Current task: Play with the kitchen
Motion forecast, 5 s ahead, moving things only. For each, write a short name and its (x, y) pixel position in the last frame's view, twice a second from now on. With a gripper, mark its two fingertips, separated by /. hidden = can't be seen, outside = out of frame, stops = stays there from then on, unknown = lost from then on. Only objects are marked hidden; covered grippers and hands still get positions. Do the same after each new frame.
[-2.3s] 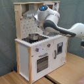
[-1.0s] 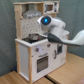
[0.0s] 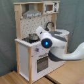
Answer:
white robot gripper: (39, 31)/(44, 36) (36, 35)/(42, 40) (35, 39)/(41, 42) (34, 41)/(41, 43) (34, 43)/(41, 43) (34, 43)/(42, 43) (35, 43)/(42, 43) (36, 43)/(44, 43) (38, 43)/(46, 43) (40, 44)/(48, 43) (43, 45)/(50, 44)

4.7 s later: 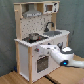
white robot gripper: (41, 44)/(49, 44) (44, 45)/(51, 44) (45, 46)/(53, 45) (46, 47)/(53, 45) (45, 46)/(51, 44) (45, 46)/(51, 44) (45, 46)/(51, 43) (46, 46)/(51, 43) (47, 45)/(51, 44) (48, 45)/(50, 44) (48, 45)/(50, 45)

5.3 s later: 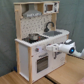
white robot gripper: (48, 45)/(50, 45) (48, 45)/(50, 45) (48, 45)/(50, 46) (48, 45)/(50, 46) (48, 45)/(49, 46) (48, 45)/(49, 46) (48, 44)/(49, 47) (48, 43)/(50, 48) (48, 43)/(51, 49) (50, 43)/(53, 50) (50, 42)/(53, 48)

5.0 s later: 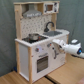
white robot gripper: (50, 42)/(53, 48) (49, 43)/(52, 48) (47, 44)/(51, 47) (46, 44)/(51, 46) (45, 43)/(50, 45) (45, 40)/(49, 43) (44, 36)/(47, 40) (43, 32)/(46, 37) (41, 28)/(45, 34) (40, 24)/(43, 31) (38, 23)/(42, 30)

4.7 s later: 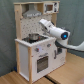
white robot gripper: (39, 23)/(43, 30) (38, 23)/(41, 30) (38, 23)/(41, 31) (38, 24)/(42, 32) (39, 24)/(42, 32) (39, 23)/(42, 32) (39, 23)/(42, 32) (39, 26)/(42, 34) (39, 28)/(42, 36) (39, 30)/(42, 37) (37, 31)/(40, 37)

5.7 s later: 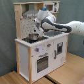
small steel pot: (34, 37) (34, 37) (34, 37) (34, 37) (34, 37) (34, 37) (36, 37) (37, 37) (39, 37) (41, 37) (43, 37)
white robot gripper: (35, 31)/(38, 37) (35, 32)/(39, 38) (35, 34)/(40, 38) (35, 35)/(41, 39) (36, 35)/(42, 39) (37, 35)/(42, 39) (38, 36)/(42, 38) (40, 36)/(42, 38) (42, 36)/(44, 37) (45, 36)/(46, 37) (48, 36)/(49, 36)

